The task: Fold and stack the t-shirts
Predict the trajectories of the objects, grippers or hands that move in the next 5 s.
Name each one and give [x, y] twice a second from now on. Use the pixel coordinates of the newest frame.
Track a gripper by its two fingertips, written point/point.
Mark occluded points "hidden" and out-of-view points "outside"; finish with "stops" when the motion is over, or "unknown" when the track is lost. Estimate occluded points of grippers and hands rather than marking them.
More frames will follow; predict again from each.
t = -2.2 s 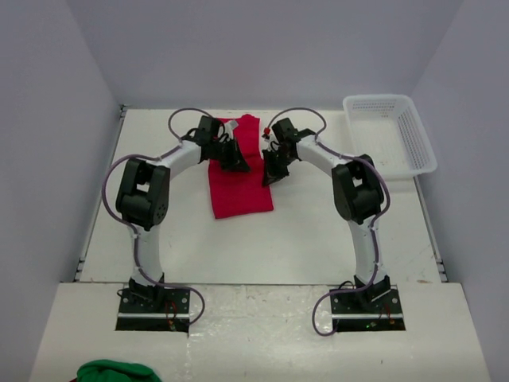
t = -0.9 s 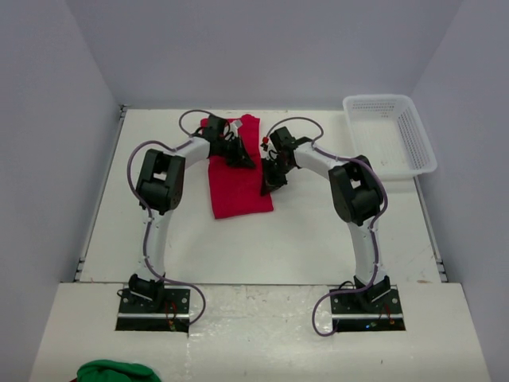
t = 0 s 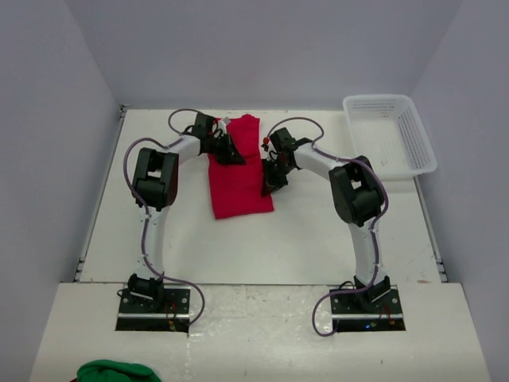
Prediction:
robot's left gripper: [245, 163]/[245, 163] [240, 135]/[240, 135] [231, 145]/[231, 145] [229, 153]/[229, 153] [228, 155]/[228, 155] [228, 155]/[228, 155] [228, 154]/[228, 154] [229, 160]/[229, 160] [232, 164]/[232, 164] [231, 164]/[231, 164] [228, 169]/[228, 169]
robot's right gripper: [263, 194]/[263, 194] [253, 160]/[264, 159] [261, 169]/[271, 170] [262, 164]/[271, 164] [257, 162]/[264, 162] [256, 168]/[264, 168] [261, 170]/[262, 170] [259, 170]/[260, 170] [256, 161]/[256, 161] stops

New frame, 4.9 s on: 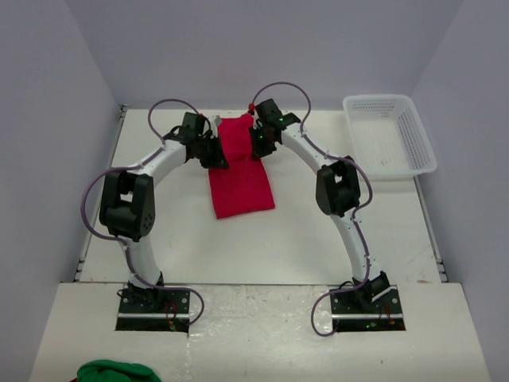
red t-shirt: [238, 166] [238, 166] [238, 166] [238, 166] [238, 166] [240, 176] [243, 194] [246, 211] [245, 218] [249, 220] [249, 220]
robot's left gripper: [229, 167]/[229, 167] [227, 169]/[227, 169] [227, 173]/[227, 173] [227, 175]/[227, 175] [228, 178]/[228, 178] [227, 181]/[227, 181] [224, 203]/[224, 203] [224, 228]/[224, 228] [223, 233]/[223, 233] [218, 210]/[222, 210] [210, 262]/[220, 260]
robot's right gripper: [253, 158]/[255, 158] [253, 164]/[261, 162] [251, 142]/[264, 139] [261, 165]/[261, 165] [253, 170]/[253, 170] [255, 186]/[255, 186] [262, 205]/[262, 205] [264, 238]/[264, 238] [260, 245]/[260, 245] [261, 224]/[275, 220] [288, 278]/[305, 275]

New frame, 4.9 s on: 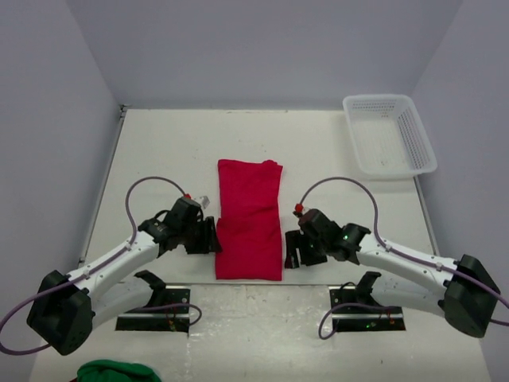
robot's left gripper: [210, 251]/[221, 249] [213, 269]/[222, 267] [215, 272]/[225, 269] [220, 272]/[225, 270] [222, 272]/[222, 272] [221, 271]/[221, 271] [221, 271]/[221, 271] stops
robot's right gripper: [285, 265]/[302, 262] [283, 276]/[298, 275] [276, 273]/[291, 274] [272, 269]/[288, 270] [269, 266]/[284, 268] [263, 271]/[279, 273] [268, 271]/[283, 275] [267, 271]/[279, 274] [266, 272]/[276, 274] [273, 275]/[273, 275] [280, 275]/[280, 275]

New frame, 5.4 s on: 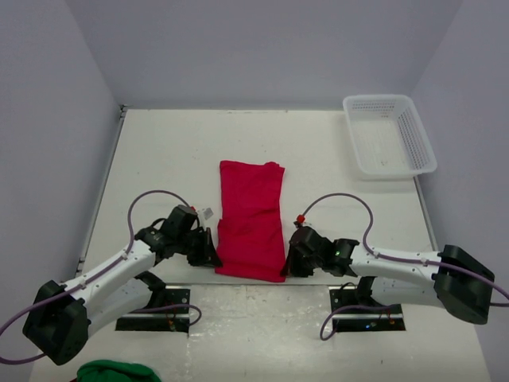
red t-shirt: [251, 221] [251, 210] [251, 198] [251, 188] [251, 178] [253, 175] stops
robot's left gripper: [221, 265]/[221, 265] [226, 252]/[226, 252] [229, 219]/[229, 219] [230, 175]/[230, 175] [237, 159]/[237, 159] [242, 156]/[242, 156] [237, 158]/[245, 154] [225, 111]/[239, 108] [242, 145]/[242, 145] [250, 160]/[250, 160] [255, 163]/[255, 163]
robot's right gripper: [281, 274]/[281, 274] [279, 261]/[279, 261] [281, 217]/[281, 217] [275, 179]/[275, 179] [273, 165]/[273, 165] [276, 162]/[276, 162] [273, 153]/[287, 156] [275, 142]/[293, 143] [274, 159]/[274, 159] [261, 175]/[261, 175] [252, 185]/[252, 185]

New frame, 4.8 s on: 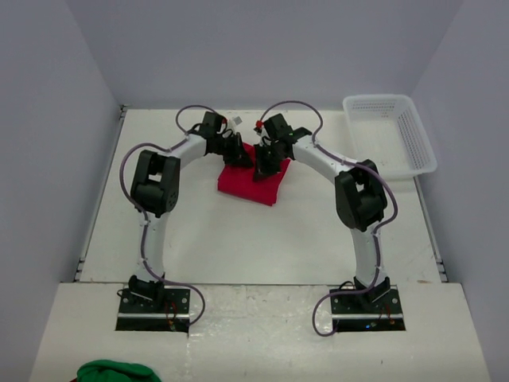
robot's left gripper: [253, 166]/[253, 166] [256, 161]/[256, 161] [249, 154]/[249, 154] [244, 156]/[244, 156] [238, 155]/[238, 155] [231, 121]/[231, 121] [250, 155]/[250, 155] [250, 171]/[250, 171] [248, 185]/[248, 185] [241, 195]/[241, 195] [240, 199]/[240, 199]
robot's right gripper: [254, 180]/[254, 180] [252, 186]/[252, 186] [259, 198]/[259, 198] [261, 203]/[261, 203] [263, 206]/[263, 206] [266, 202]/[266, 202] [266, 163]/[266, 163] [275, 163]/[275, 163] [277, 164]/[277, 164] stops

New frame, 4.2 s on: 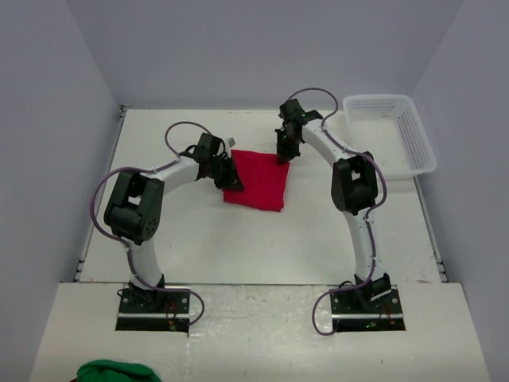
robot's left gripper: [243, 189]/[243, 189] [239, 199]/[239, 199] [238, 198]/[238, 198] [229, 160]/[239, 159] [205, 165]/[219, 162] [215, 175]/[228, 171] [221, 180]/[232, 175] [229, 180]/[239, 175] [235, 183]/[242, 178] [240, 184]/[240, 184] [230, 177]/[230, 177]
robot's right gripper: [279, 164]/[279, 164] [278, 166]/[278, 166] [277, 165]/[278, 165] [269, 134]/[282, 135] [284, 164]/[298, 162] [293, 179]/[308, 176] [296, 177]/[311, 175] [300, 176]/[315, 173] [302, 175]/[317, 172] [305, 176]/[320, 173] [303, 180]/[318, 177]

